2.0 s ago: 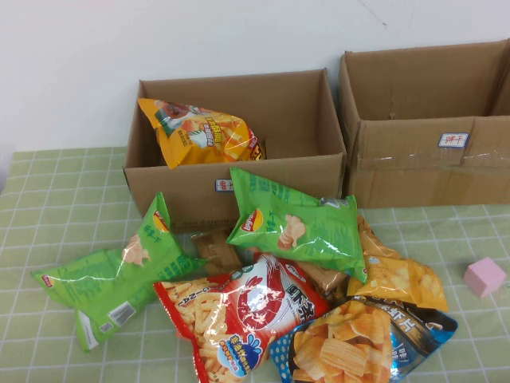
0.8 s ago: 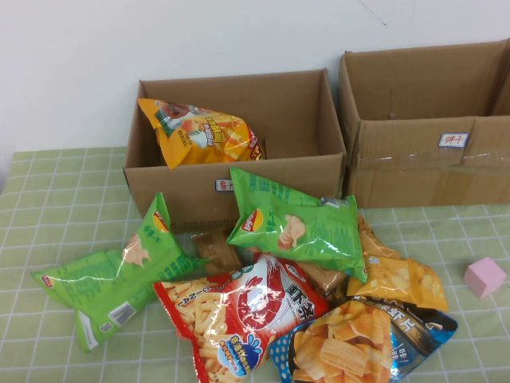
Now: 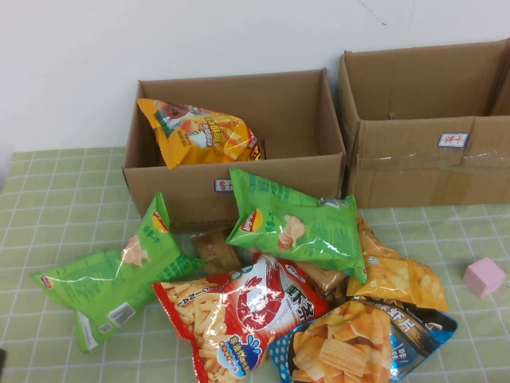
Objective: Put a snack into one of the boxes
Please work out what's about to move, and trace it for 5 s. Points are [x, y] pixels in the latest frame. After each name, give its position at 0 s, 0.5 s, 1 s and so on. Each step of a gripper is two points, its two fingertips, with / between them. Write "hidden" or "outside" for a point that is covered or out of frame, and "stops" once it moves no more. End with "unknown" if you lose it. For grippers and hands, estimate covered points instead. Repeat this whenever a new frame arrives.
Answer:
green Lay's chip bag: [298, 227] [298, 227] [298, 227] [298, 227] [298, 227] [299, 230] [305, 227] [290, 129] [266, 55] [277, 95] [285, 128]
robot's left gripper: [6, 345]/[6, 345] [81, 308]/[81, 308] [183, 273]/[183, 273] [231, 190]/[276, 213] [259, 197]/[305, 209] [251, 212]/[294, 212] [287, 217]/[304, 216] [273, 110]/[290, 115] [246, 49]/[265, 53] [252, 101]/[282, 105] [189, 99]/[195, 102]

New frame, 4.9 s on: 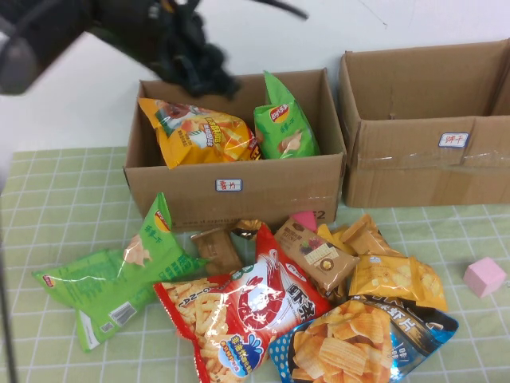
green Lay's chip bag: [285, 128] [285, 128] [285, 128] [285, 128] [285, 128] [285, 128] [285, 128] [300, 127] [314, 125] stops
green Lay's chip bag with barcode: [120, 276] [120, 276] [120, 276] [109, 254] [99, 233] [121, 84] [193, 61] [238, 93] [261, 124] stops
robot's left gripper: [221, 77]/[238, 85] [116, 223]/[117, 224] [114, 230]/[155, 266] [137, 255]/[169, 287] [129, 231]/[147, 246] [125, 44]/[155, 58] [203, 32]/[227, 33] [251, 81]/[270, 78] [269, 127]/[304, 122] [225, 15]/[228, 16] [182, 144]/[182, 144]

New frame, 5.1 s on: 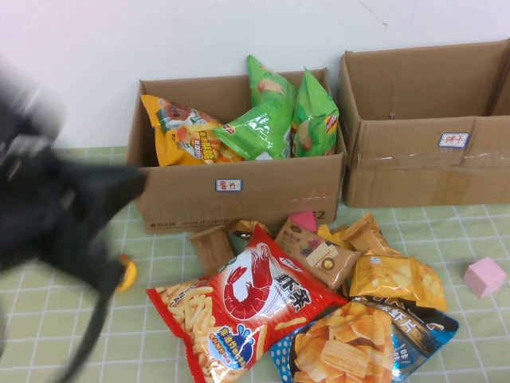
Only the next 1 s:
robot's left gripper: [160, 179]/[160, 179] [49, 280]/[49, 280] outside

